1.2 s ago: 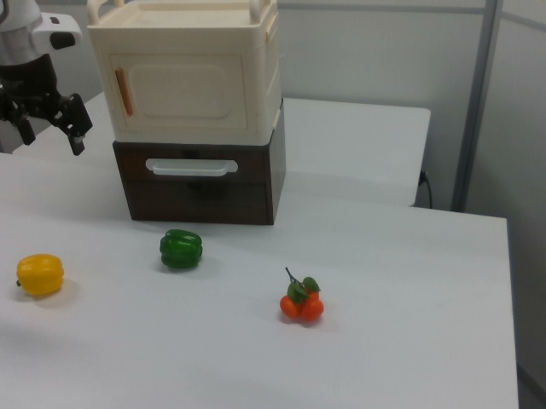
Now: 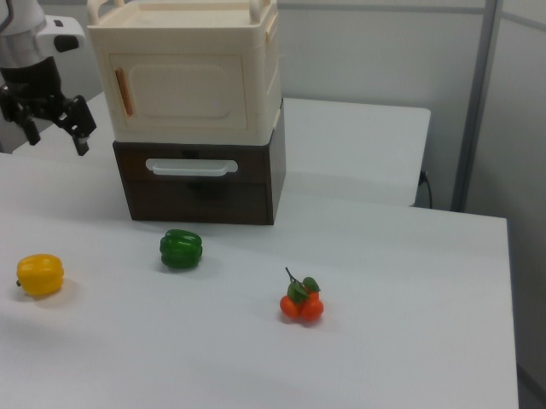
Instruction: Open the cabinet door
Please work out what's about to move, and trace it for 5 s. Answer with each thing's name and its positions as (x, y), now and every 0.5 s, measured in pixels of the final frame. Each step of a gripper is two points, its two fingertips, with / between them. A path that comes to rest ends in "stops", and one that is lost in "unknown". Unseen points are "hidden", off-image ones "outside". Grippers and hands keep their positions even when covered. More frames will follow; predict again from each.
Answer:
cream cabinet door with orange handle: (180, 92) (180, 92) (180, 92) (180, 92) (180, 93) (179, 95) (178, 97) (179, 101) (185, 108) (192, 113) (201, 116)
black robot gripper: (34, 143)/(83, 153) (58, 121)/(103, 130) (78, 109)/(115, 115) (98, 97)/(127, 102) (111, 92)/(132, 95) (111, 97)/(127, 100) (110, 103)/(122, 105) (114, 115)/(122, 116) (125, 136)/(132, 138) (132, 153)/(150, 159) (137, 166)/(174, 178)

